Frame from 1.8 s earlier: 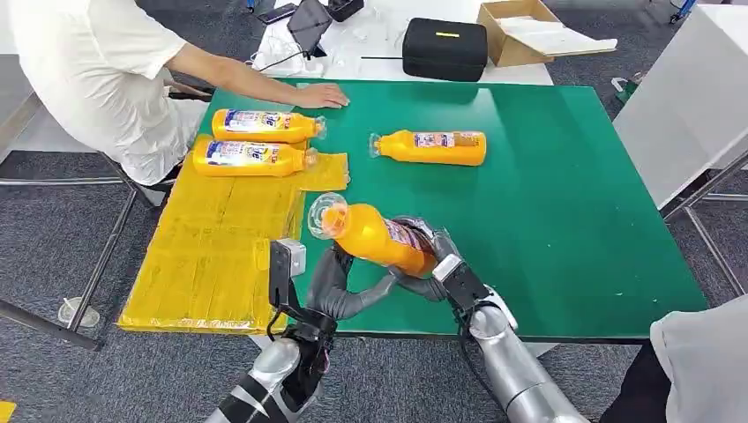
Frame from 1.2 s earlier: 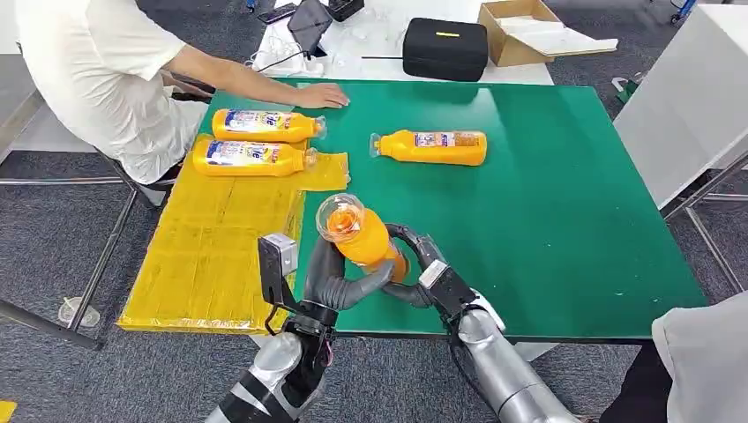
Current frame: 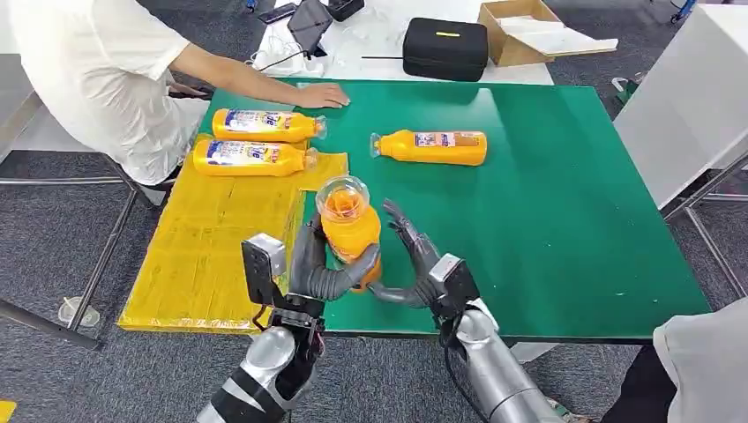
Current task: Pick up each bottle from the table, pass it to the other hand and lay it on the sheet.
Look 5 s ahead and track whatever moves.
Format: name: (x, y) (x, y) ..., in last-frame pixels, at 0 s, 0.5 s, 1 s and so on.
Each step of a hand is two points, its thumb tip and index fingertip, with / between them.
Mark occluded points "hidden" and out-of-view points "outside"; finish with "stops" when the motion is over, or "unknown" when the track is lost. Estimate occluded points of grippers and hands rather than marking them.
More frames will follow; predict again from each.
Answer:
orange juice bottle: (352, 234) (276, 226) (263, 240) (263, 249) stops
orange juice bottle: (430, 147) (430, 147) (430, 147) (430, 147) (430, 147) (430, 147) (430, 147) (430, 147) (433, 151) (444, 183) (438, 257)
left robot hand: (376, 248)/(330, 213) (307, 245)/(283, 194) (293, 263)/(293, 209) (291, 268)/(298, 224) (292, 269)/(301, 225) (298, 267)/(306, 222) (311, 273)/(323, 222) (323, 282)/(338, 220) (336, 289)/(341, 220) (371, 298)/(345, 231) (368, 297)/(331, 223)
right robot hand: (370, 287)/(387, 209) (437, 259)/(482, 200) (434, 265)/(475, 204) (414, 273)/(454, 209) (401, 278)/(440, 214) (395, 282)/(432, 217) (393, 290)/(426, 224) (393, 296)/(426, 230) (401, 299)/(431, 235) (431, 307)/(436, 247) (473, 300)/(491, 243)
seated person's right hand: (327, 86)/(349, 101) (327, 86)/(349, 101) (327, 86)/(349, 101) (327, 86)/(349, 101) (327, 86)/(349, 101) (327, 86)/(349, 101) (327, 86)/(349, 101) (344, 94)/(362, 108) (381, 122)/(388, 135) (396, 180)/(393, 193) (380, 236)/(383, 252)
standing person's hand: outside (732, 140)/(705, 164) (669, 157)/(646, 180) (664, 170)/(642, 191) (666, 172)/(646, 192) (706, 148)/(683, 169) outside outside outside outside outside

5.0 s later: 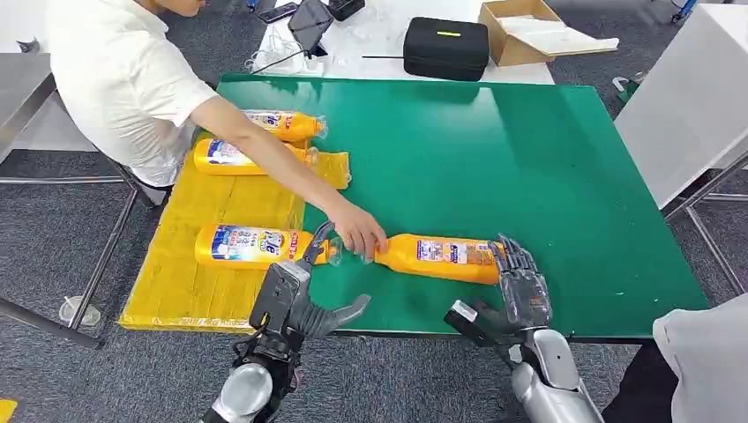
orange juice bottle: (264, 248) (264, 248) (254, 208) (248, 188) (248, 185) (247, 184) (244, 183) stops
orange juice bottle: (438, 257) (436, 251) (433, 249) (429, 246) (428, 243) (428, 240) (426, 240) (418, 234) (397, 226) (368, 232) (337, 241)
left robot hand: (368, 297)/(331, 223) (378, 296)/(340, 219) (385, 293)/(349, 215) (389, 291)/(354, 213) (392, 288)/(356, 210) (393, 287)/(356, 208) (393, 287)/(356, 208) (383, 289)/(350, 215) (357, 289)/(328, 224) (344, 282)/(308, 222) (352, 280)/(308, 226)
right robot hand: (473, 300)/(491, 243) (470, 279)/(485, 219) (465, 274)/(472, 214) (461, 271)/(463, 216) (459, 265)/(462, 222) (456, 263)/(462, 226) (453, 264)/(460, 228) (438, 269)/(453, 227) (412, 275)/(437, 221) (385, 279)/(407, 221) (356, 288)/(368, 229)
seated person's right hand: (380, 236)/(383, 252) (323, 223)/(316, 244) (288, 188)/(285, 215) (282, 162)/(289, 190) (288, 154)/(301, 181) (293, 138)/(307, 162) (300, 114)/(315, 129) (306, 95)/(322, 107) (306, 89)/(322, 102) (291, 88)/(308, 100) (269, 83)/(284, 93)
seated person's left hand: outside (203, 92)/(216, 96) (196, 91)/(210, 96) (182, 92)/(196, 97) (176, 94)/(191, 99) outside outside outside (178, 88)/(192, 95) outside (191, 89)/(205, 95)
standing person's hand: outside (708, 88)/(680, 64) (690, 112)/(668, 89) (678, 129)/(660, 106) (685, 126)/(663, 108) outside outside outside outside outside outside

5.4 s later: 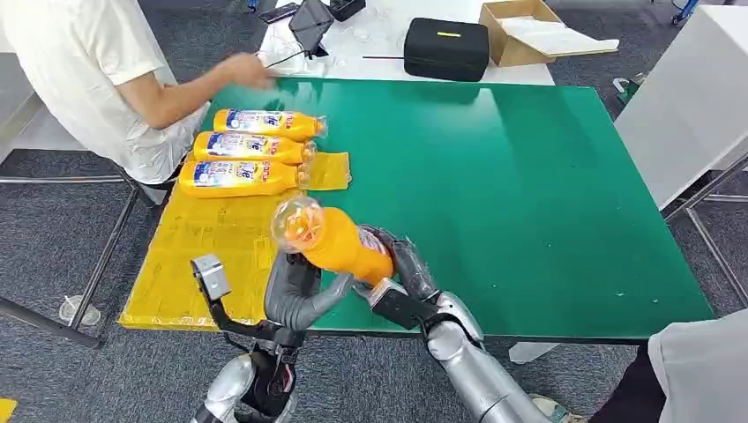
orange juice bottle: (335, 242) (324, 242) (312, 242) (304, 248) (275, 255) (264, 255) (273, 254) (278, 258) stops
left robot hand: (349, 277)/(310, 220) (349, 265)/(316, 213) (348, 253)/(322, 206) (343, 256)/(317, 214) (309, 257)/(283, 219) (288, 261)/(273, 221) (287, 271)/(288, 224) (288, 280)/(299, 233) (291, 281)/(304, 237) (296, 283)/(307, 231) (302, 287)/(310, 223)
right robot hand: (354, 285)/(361, 228) (347, 287)/(353, 228) (339, 288)/(344, 229) (334, 305)/(342, 233) (357, 320)/(378, 245) (379, 319)/(410, 249) (385, 312)/(424, 244) (383, 307)/(426, 240) (379, 302)/(423, 235) (375, 300)/(418, 231) (373, 300)/(414, 231)
seated person's right hand: (269, 72)/(277, 84) (258, 78)/(268, 89) (247, 84)/(260, 94) stops
standing person's hand: outside outside outside outside outside outside (725, 158)/(700, 175) (701, 169)/(679, 187) (679, 181)/(661, 201) (696, 167)/(681, 186) (725, 143)/(712, 162)

